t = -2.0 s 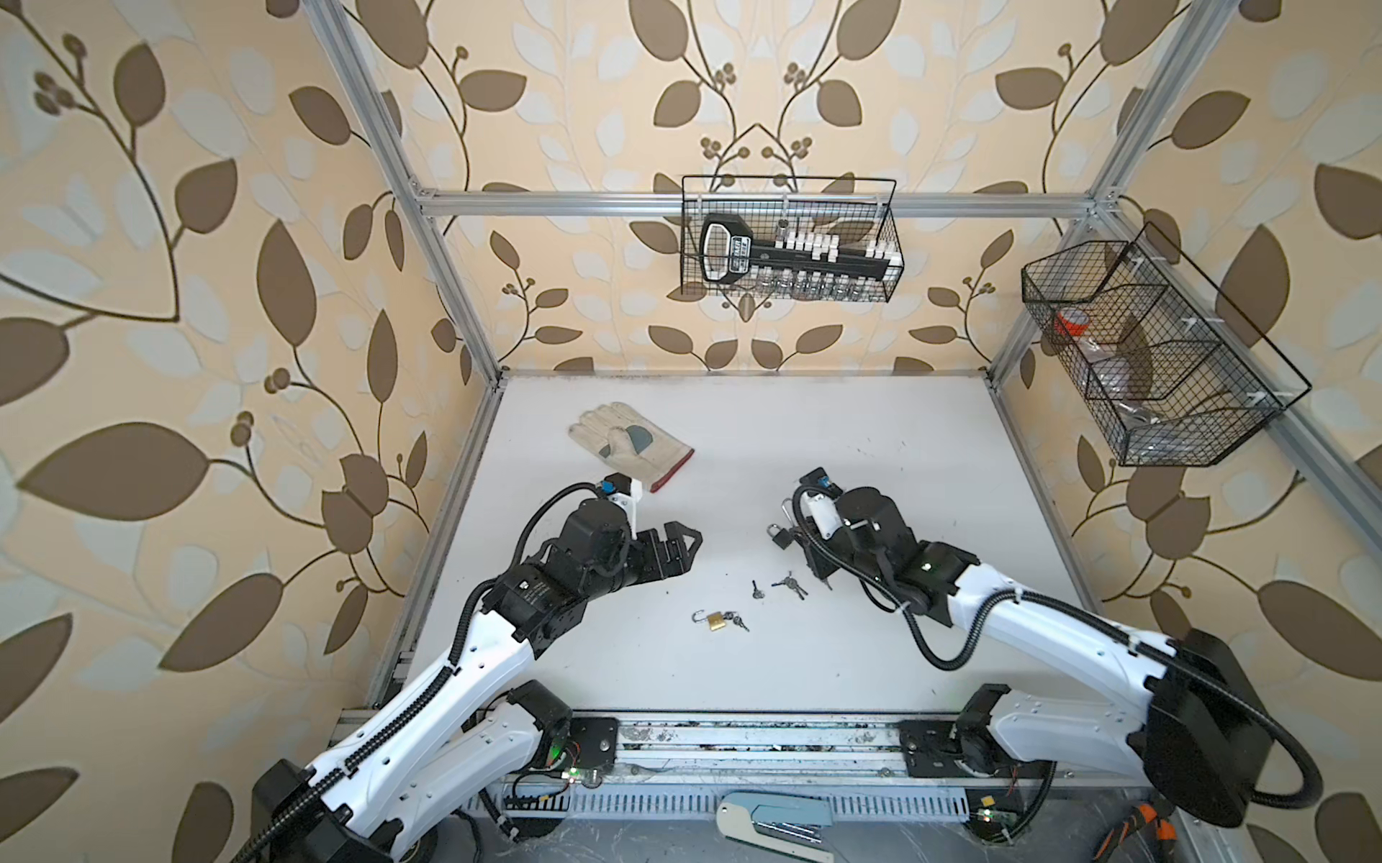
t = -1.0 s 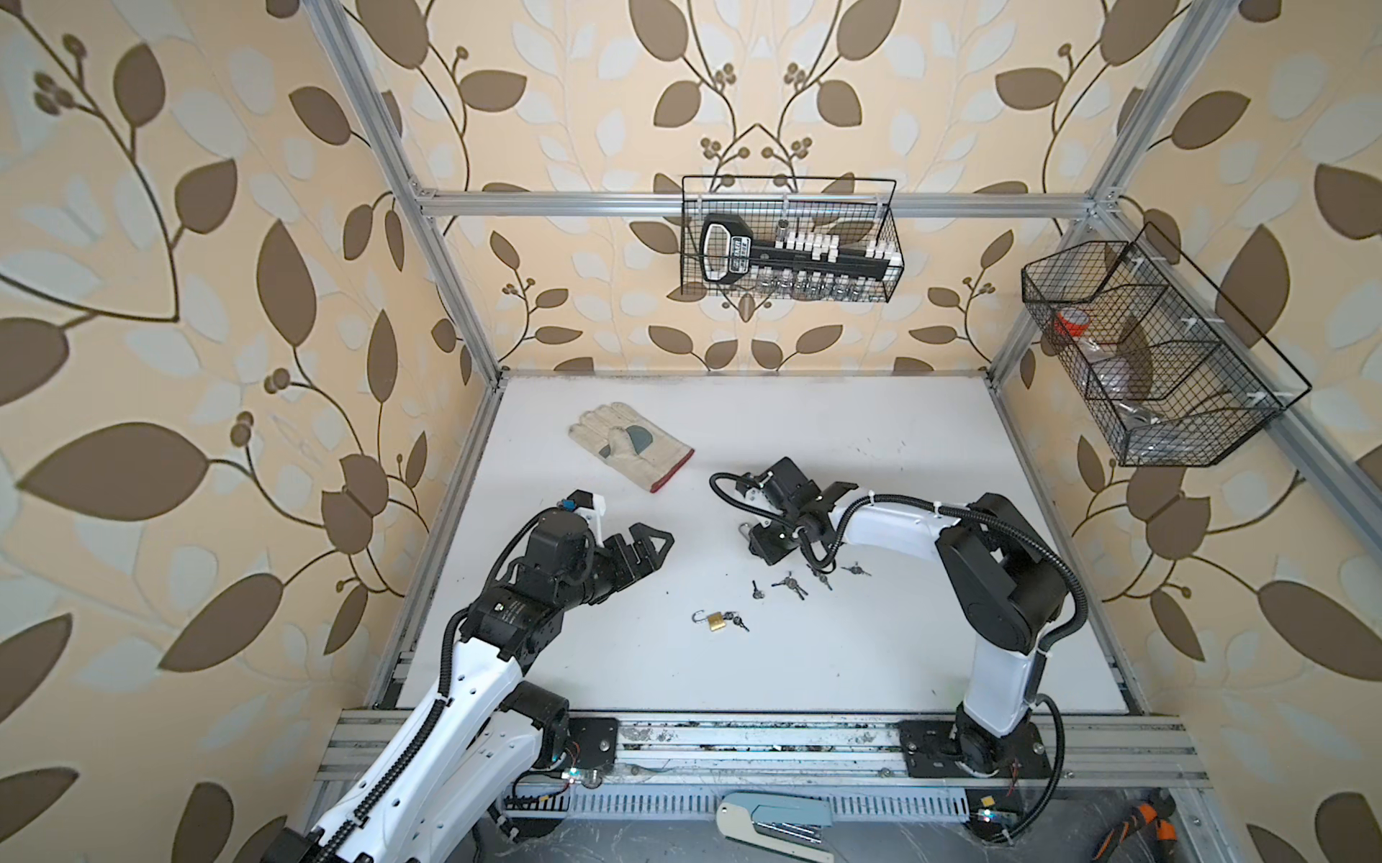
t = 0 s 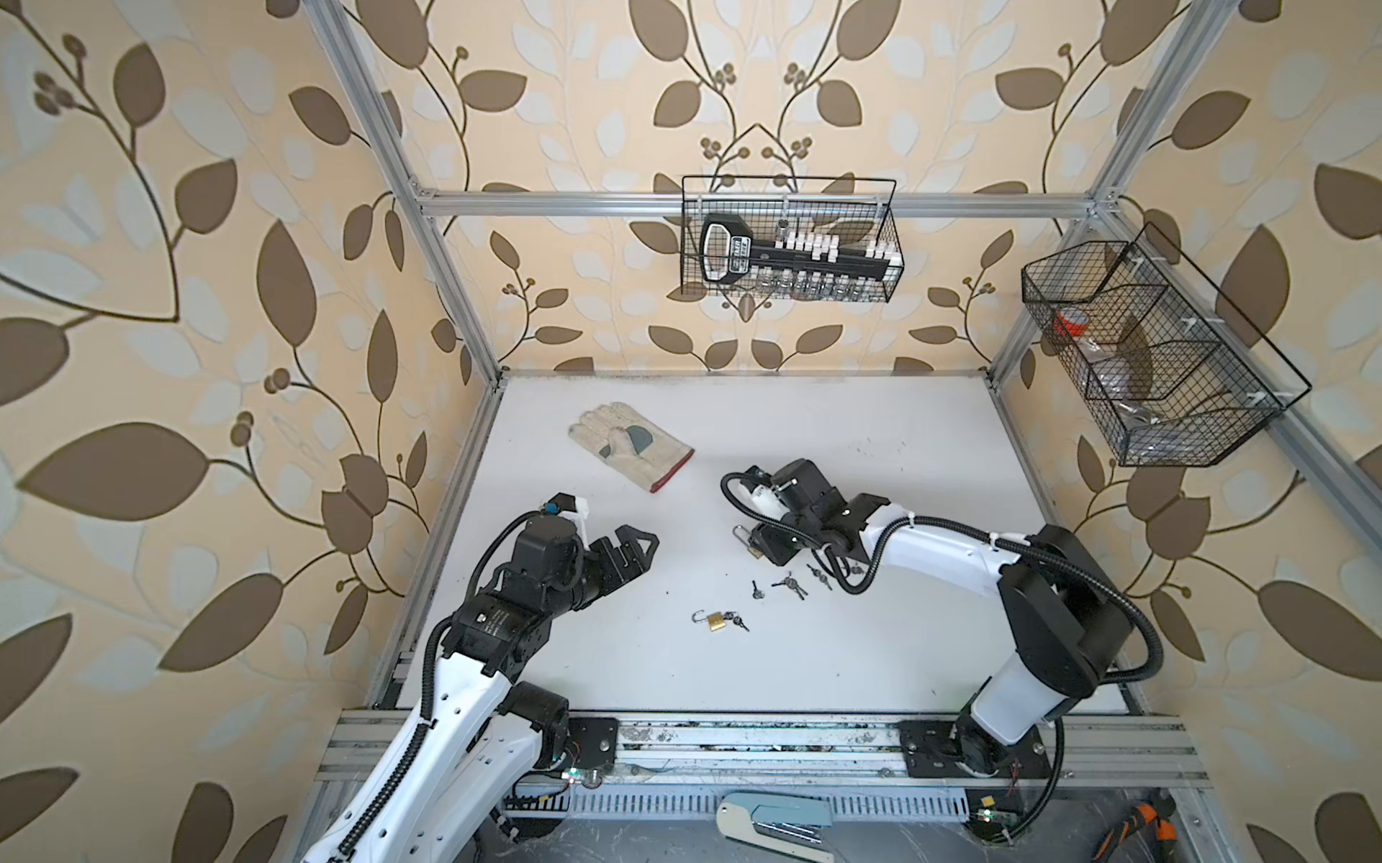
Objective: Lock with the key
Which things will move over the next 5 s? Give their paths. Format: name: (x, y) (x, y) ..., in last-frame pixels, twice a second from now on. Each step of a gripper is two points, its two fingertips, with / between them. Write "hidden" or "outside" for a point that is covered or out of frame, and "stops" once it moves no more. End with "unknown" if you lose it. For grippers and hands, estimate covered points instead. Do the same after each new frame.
brass padlock: (710, 619) (710, 619) (710, 619) (710, 619) (710, 619) (710, 574) (732, 580) (741, 580) (751, 557) stops
robot's left gripper: (613, 567)/(655, 540) (587, 558)/(620, 521) (581, 556)/(608, 518) (583, 557)/(611, 520) (584, 560)/(611, 522) (597, 531)/(621, 507) (696, 539)/(721, 537) (714, 544)/(733, 546) (726, 550)/(739, 554) (712, 524)/(728, 532) (731, 534)/(750, 541)
robot's right gripper: (751, 542)/(767, 528) (729, 609)/(731, 581) (722, 630)/(718, 601) (716, 630)/(712, 607) (714, 627)/(712, 615) (714, 589)/(715, 576) (735, 595)/(736, 580) (745, 594)/(745, 579) (752, 570)/(754, 555) stops

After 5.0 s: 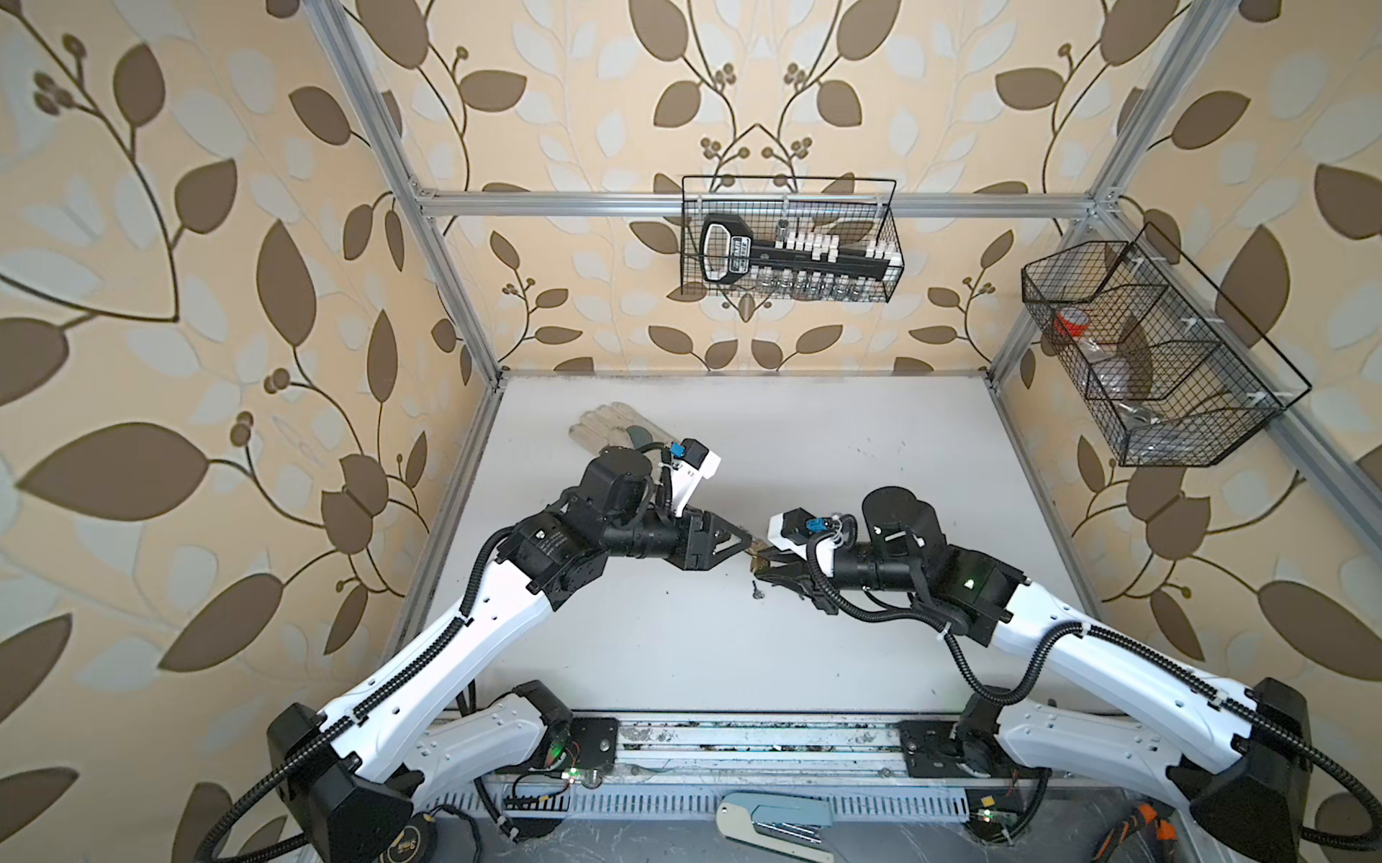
brass padlock: (758, 559) (758, 567) (764, 557) (752, 569) (753, 572) (758, 567) (760, 561) (759, 555) (751, 537) (760, 530) (762, 529)
keys on a ring: hidden hidden hidden hidden hidden hidden (777, 570) (775, 568) (764, 559) (777, 543) (780, 539)
robot's right gripper: (757, 573)/(759, 559) (755, 580)/(757, 566) (762, 568)/(765, 554) (753, 584)/(753, 571) (756, 583)/(755, 570) (760, 575)/(759, 562) (762, 569)/(762, 556) (765, 566)/(765, 552) (787, 552)/(792, 515) (767, 550)/(770, 516) (766, 543)/(767, 527)

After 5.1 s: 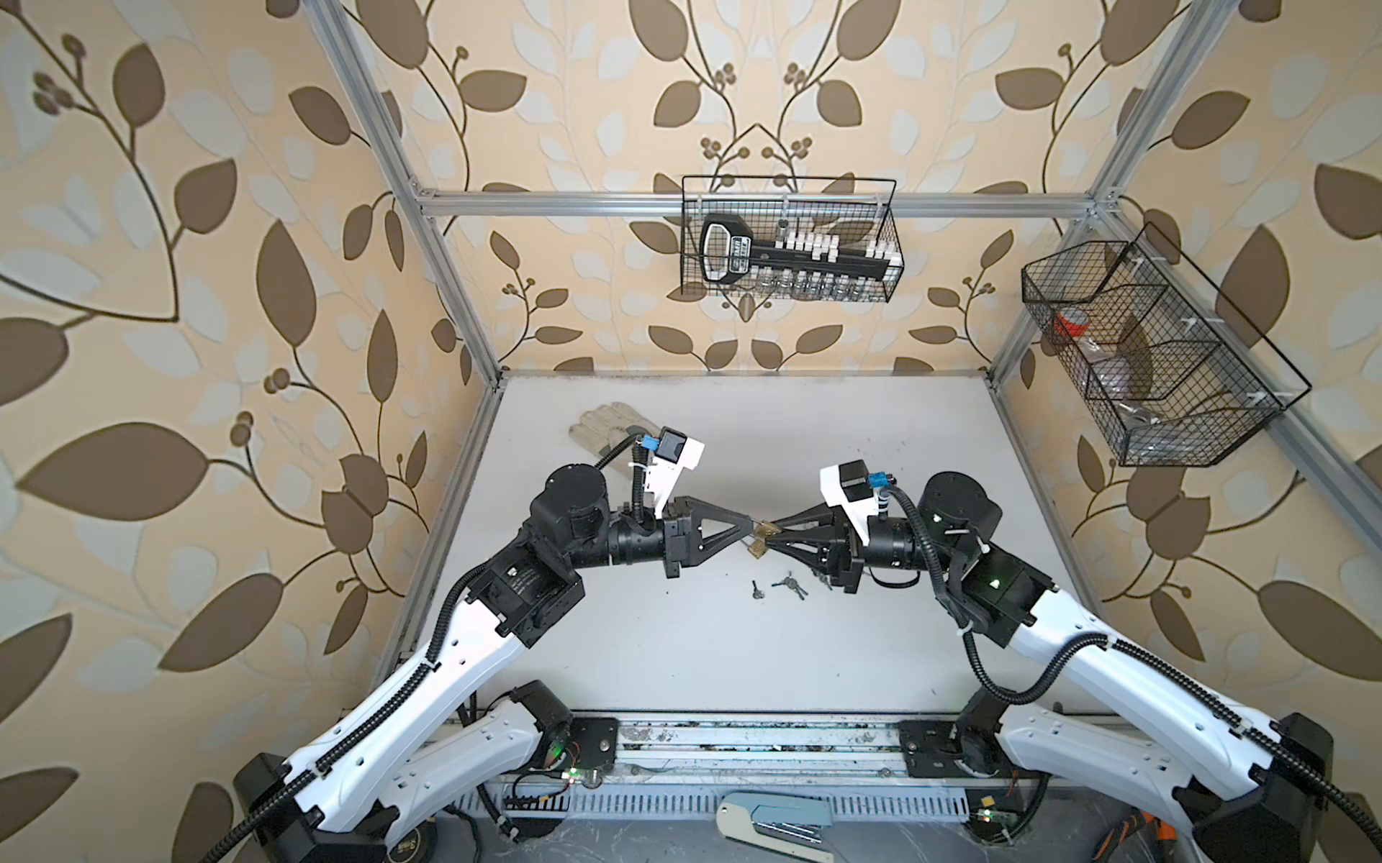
robot's left gripper: (751, 525)/(751, 526) (750, 511)/(751, 513) (756, 515)/(757, 516) (757, 513)/(757, 515) (766, 514)/(766, 516) (763, 512)/(764, 514) (770, 503)/(771, 505) (760, 506)/(761, 508) (757, 522)/(758, 524) stops
robot's right gripper: (766, 540)/(767, 530) (772, 526)/(771, 519) (776, 528)/(774, 524) (775, 522)/(774, 517) (775, 526)/(773, 521) (779, 519)/(779, 514) (779, 512)/(779, 507) (780, 513)/(779, 508) (782, 530)/(782, 525) (785, 523)/(782, 508) (780, 528)/(780, 504)

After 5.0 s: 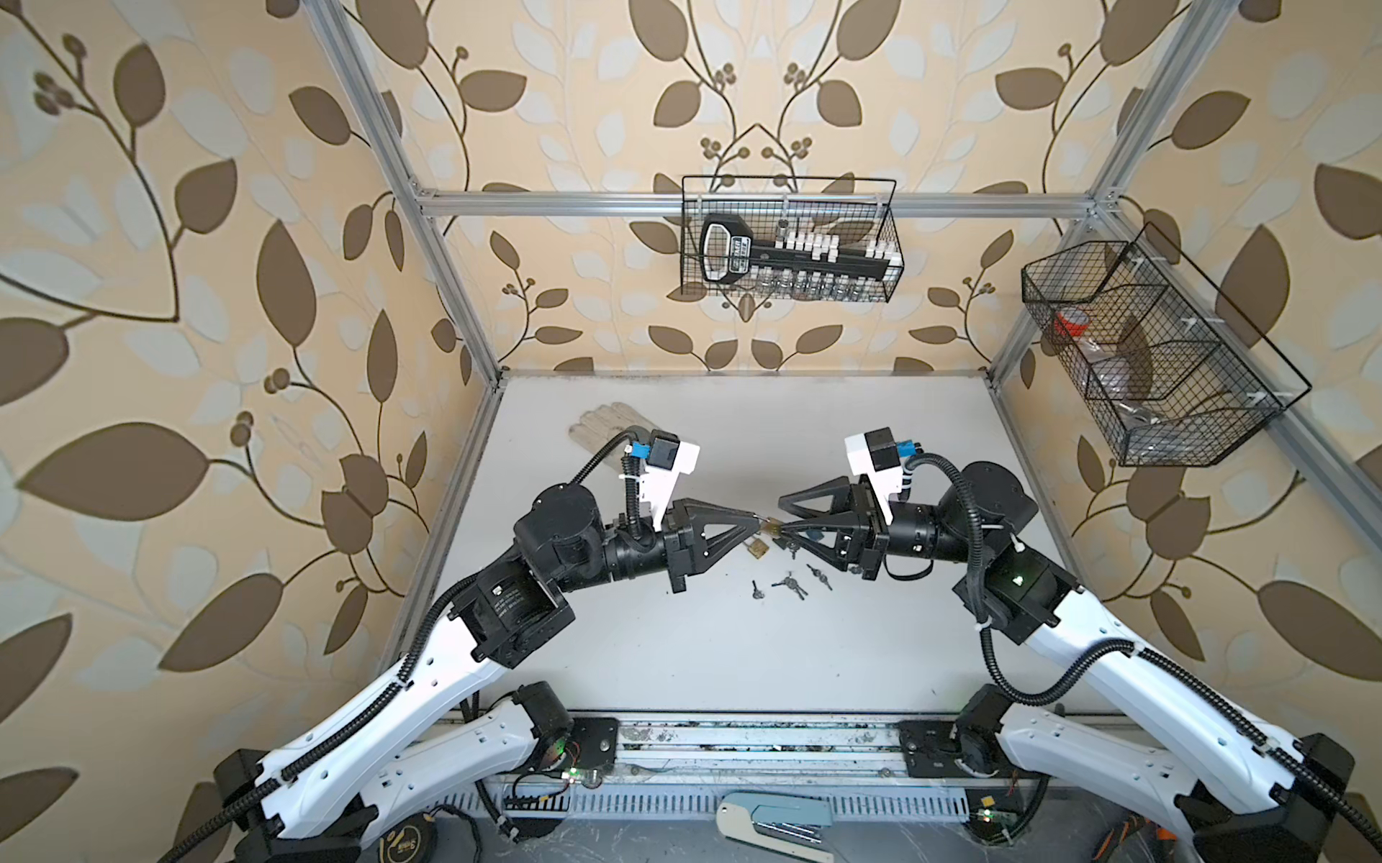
brass padlock: (769, 526) (761, 525) (755, 522) (748, 520) (741, 518) (714, 496) (731, 498) (754, 514) stops
keys on a ring: (788, 544) (781, 540) (775, 537) (768, 534) (762, 531) (730, 506) (746, 512) (771, 526) stops
robot's left gripper: (756, 522)/(757, 523) (746, 522)/(747, 523) (745, 520)/(746, 522) (744, 520)/(745, 521) (728, 515)/(729, 517) (703, 494)/(705, 494) (719, 498)/(721, 499) (740, 512)/(741, 513) (742, 514)/(743, 515) stops
robot's right gripper: (780, 528)/(780, 504) (777, 535)/(779, 515) (772, 545)/(772, 524) (774, 540)/(775, 534) (783, 544)/(784, 542) (771, 534)/(778, 511) (751, 518)/(759, 482) (754, 526)/(754, 500) (755, 525)/(755, 520) stops

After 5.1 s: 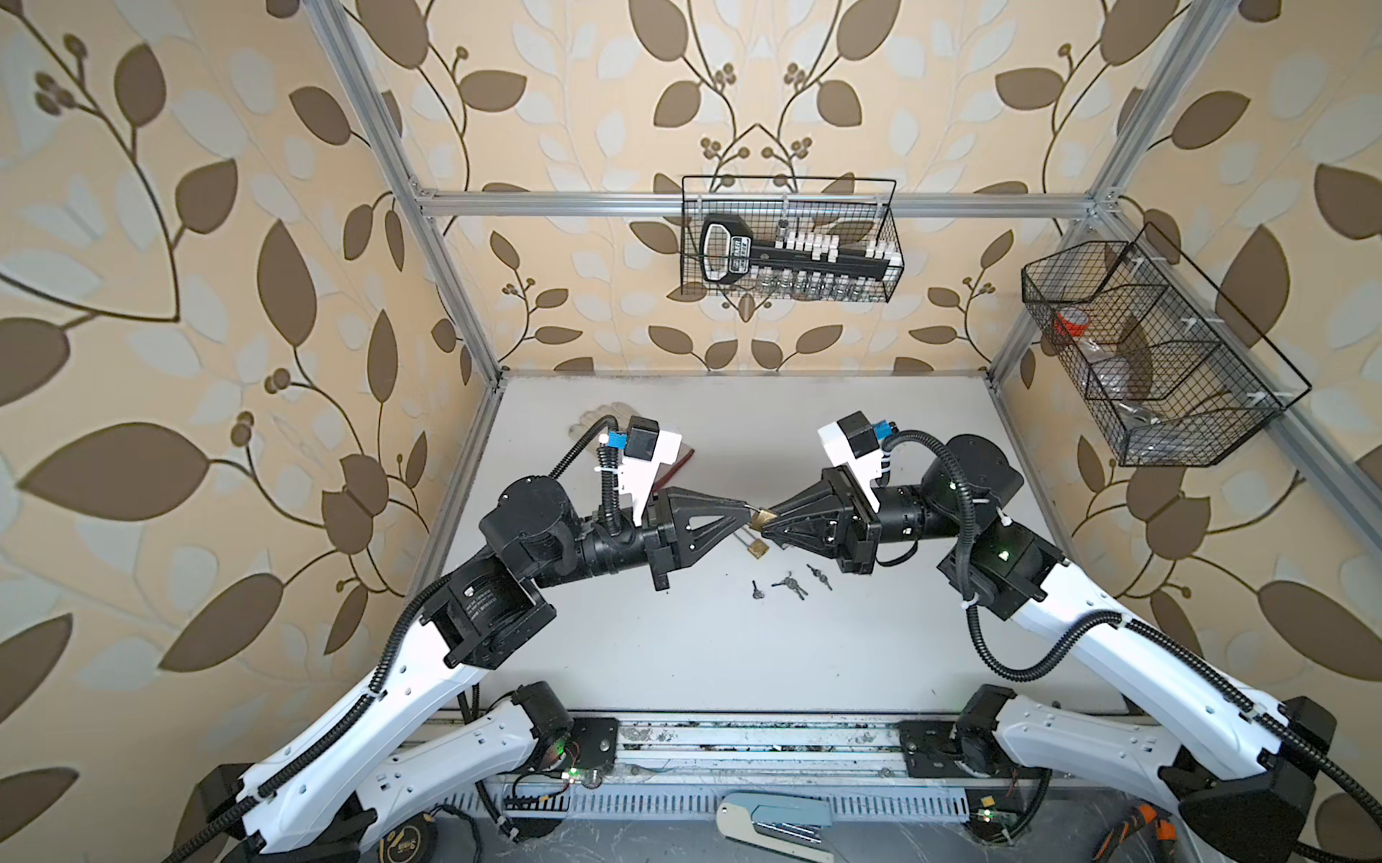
brass padlock: (760, 516) (758, 512) (751, 510) (732, 507) (727, 499) (728, 498) (725, 498) (708, 496) (687, 513) (665, 529) (665, 542)
keys on a ring: (775, 529) (774, 525) (767, 521) (750, 518) (746, 511) (746, 508) (750, 508) (769, 511) (754, 548) (739, 584) (729, 605)
robot's left gripper: (752, 514)/(753, 515) (749, 514)/(750, 516) (750, 512)/(751, 514) (714, 499)/(716, 500) (716, 495)/(717, 496) (716, 496)/(718, 497) (717, 495)/(719, 496) (699, 494)/(701, 495) (694, 530)/(696, 531) (650, 530)/(652, 530) (647, 538)/(649, 537)
robot's right gripper: (761, 527)/(760, 522) (756, 525)/(754, 521) (760, 523)/(758, 517) (779, 538)/(787, 510) (737, 527)/(753, 498) (733, 513)/(743, 498) (741, 504)/(742, 502) (767, 512)/(768, 510) (775, 567)/(776, 566) (736, 592)/(737, 591) (727, 598)/(730, 596)

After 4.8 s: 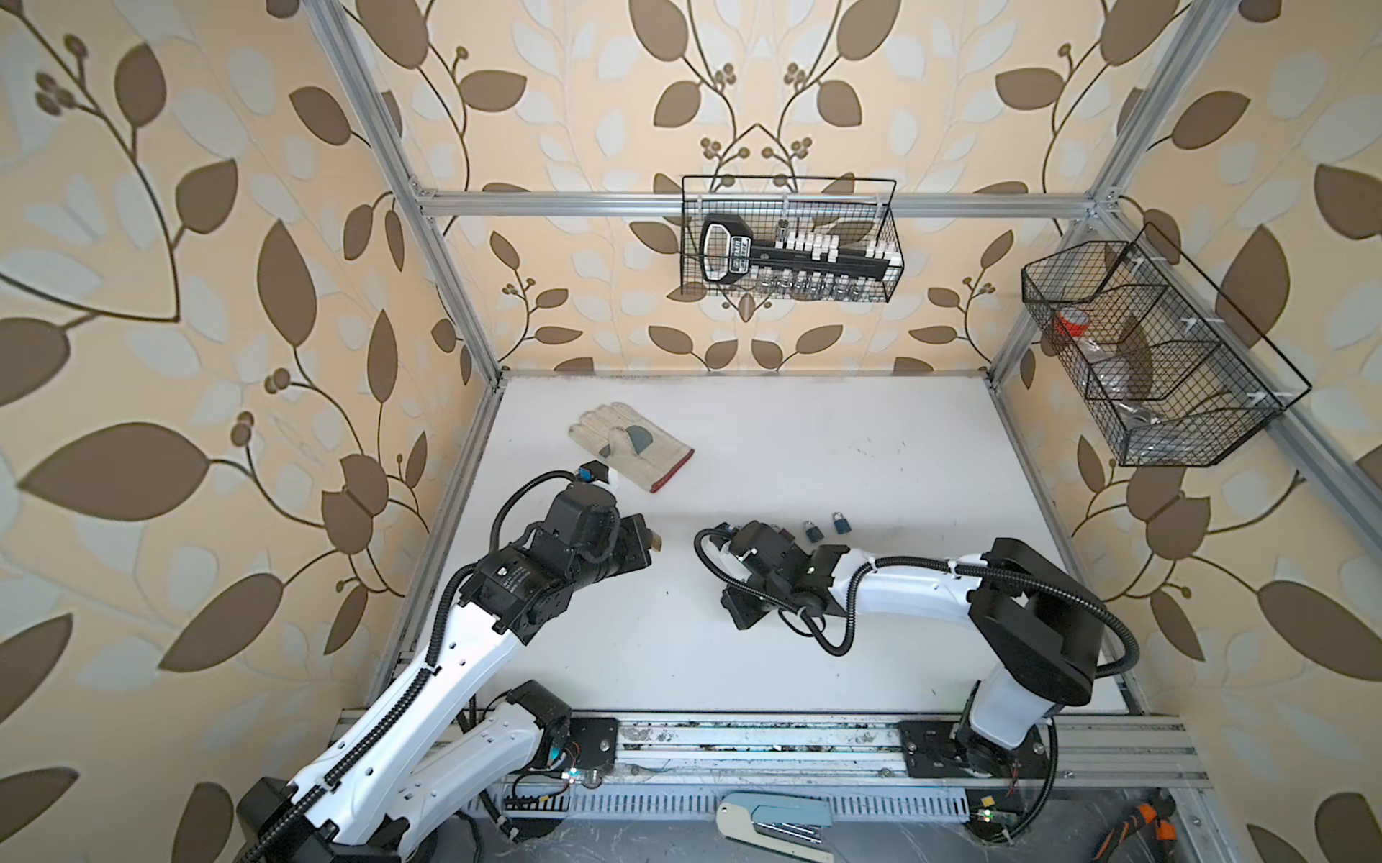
brass padlock: (652, 539) (685, 547) (717, 554) (745, 548) (741, 550) (741, 548) (746, 554) hidden hidden hidden (717, 550)
robot's left gripper: (647, 536)/(650, 535) (648, 541)/(650, 541) (710, 557)/(711, 556) (738, 549)/(739, 548) (741, 550)/(743, 550) (740, 549)/(742, 549) (692, 521)/(723, 515) (598, 553)/(646, 531) (591, 560)/(640, 536) stops
robot's right gripper: (725, 601)/(726, 601) (725, 601)/(740, 591) (777, 545)/(804, 532) (737, 565)/(756, 537) (734, 562)/(743, 546) (735, 557)/(741, 547) (746, 554)/(753, 546) (717, 550)/(725, 542) (717, 556)/(725, 549) (713, 553)/(721, 547) (705, 555)/(723, 540)

